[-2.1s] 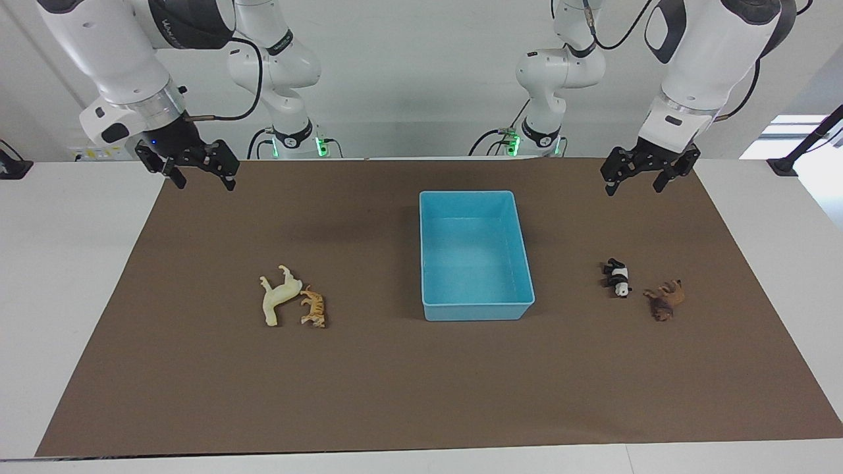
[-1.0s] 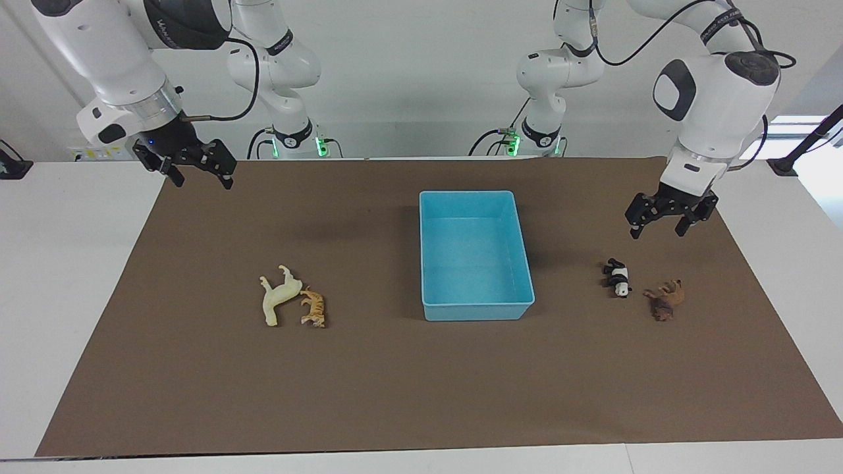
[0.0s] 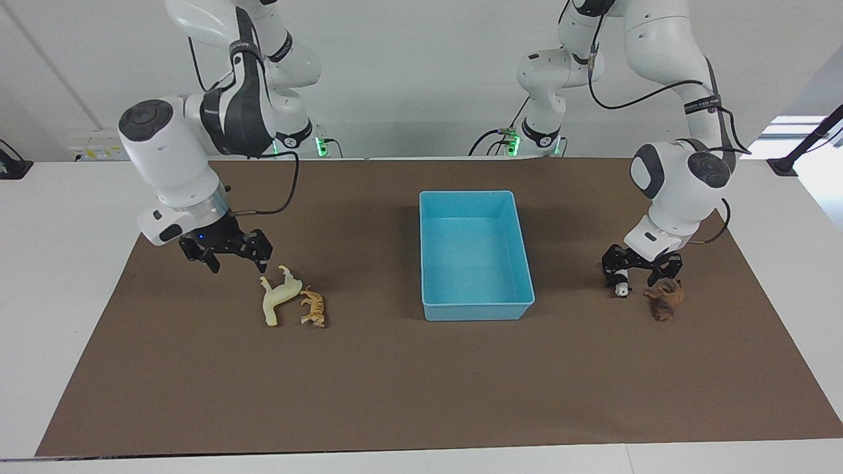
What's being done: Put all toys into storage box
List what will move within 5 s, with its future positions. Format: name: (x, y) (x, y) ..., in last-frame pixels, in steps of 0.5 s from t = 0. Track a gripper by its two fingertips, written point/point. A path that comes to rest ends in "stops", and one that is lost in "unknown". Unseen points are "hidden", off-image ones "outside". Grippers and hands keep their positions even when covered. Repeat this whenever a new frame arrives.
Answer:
panda toy: (616, 276) (616, 276) (618, 278) (584, 267) (524, 258) (501, 278) stops
cream llama toy: (279, 294) (279, 294) (281, 293) (282, 292) (283, 291) (283, 289) (296, 279) (379, 255) (459, 251) (473, 278) (474, 287)
robot's left gripper: (605, 279)/(643, 285) (601, 279)/(637, 285) (606, 282)/(626, 285) (577, 271)/(598, 268) (492, 253)/(510, 249) (486, 250)/(522, 243) (582, 260)/(620, 256) (651, 277)/(695, 278) (654, 302)/(697, 304) (660, 313)/(701, 314) (656, 314)/(695, 316)
robot's right gripper: (227, 296)/(270, 293) (250, 321)/(290, 315) (247, 324)/(287, 315) (251, 328)/(289, 320) (259, 328)/(271, 325) (263, 321)/(273, 319) (267, 313)/(278, 312) (382, 278)/(393, 279) (446, 259)/(456, 261) (426, 264)/(453, 270) (336, 300)/(377, 304)

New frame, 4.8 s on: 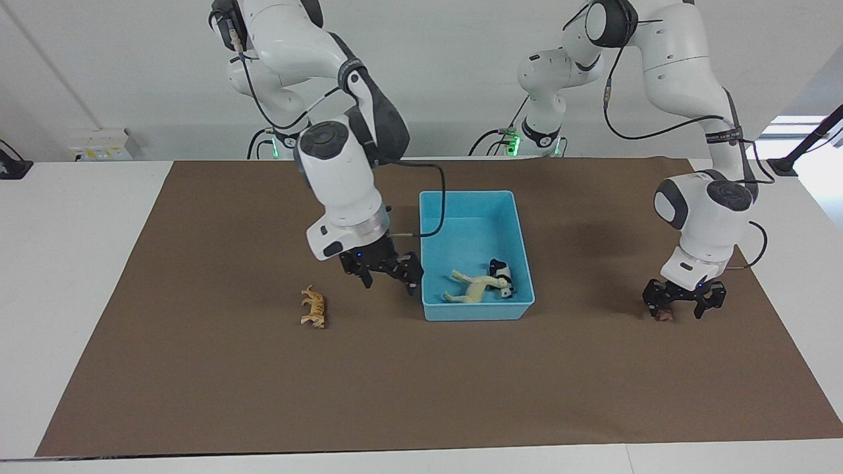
orange tiger toy: (314, 308) (314, 308) (314, 308) (314, 308) (314, 310) (310, 311) (342, 295) (440, 258) (482, 264) (489, 271) (489, 271)
brown lion toy: (664, 300) (665, 301) (667, 302) (637, 284) (549, 262) (491, 251) (479, 246) (479, 246) (484, 245) stops
robot's left gripper: (657, 314)/(698, 315) (654, 316)/(690, 317) (660, 319)/(677, 319) (647, 312)/(665, 311) (541, 272)/(556, 266) (489, 266)/(511, 258) (560, 222)/(598, 211) (616, 179)/(660, 174) stops
robot's right gripper: (372, 285)/(412, 291) (319, 303)/(358, 305) (300, 298)/(339, 293) (298, 306)/(336, 300) (299, 311)/(334, 307) (309, 313)/(322, 312) (320, 299)/(334, 299) (449, 254)/(462, 256) (458, 242)/(487, 247) (367, 252)/(408, 253) (223, 212)/(270, 209)

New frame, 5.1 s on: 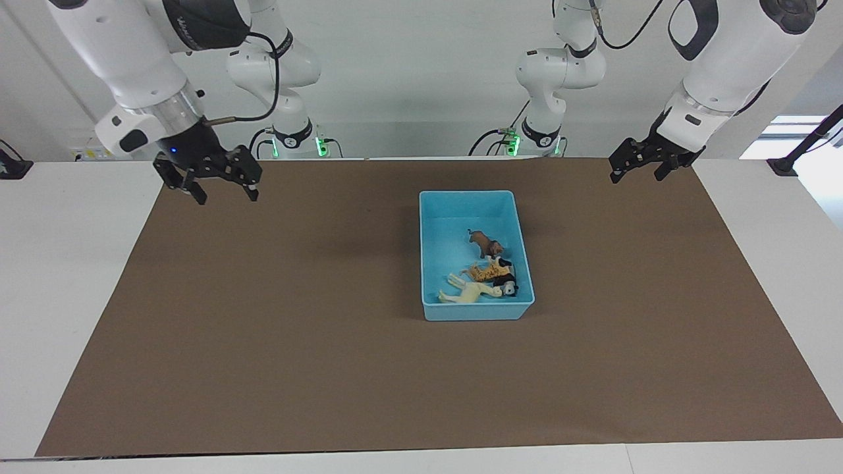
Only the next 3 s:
robot's right gripper: (205, 201)/(253, 198) (154, 170)/(205, 169) (167, 182)/(216, 180) stops

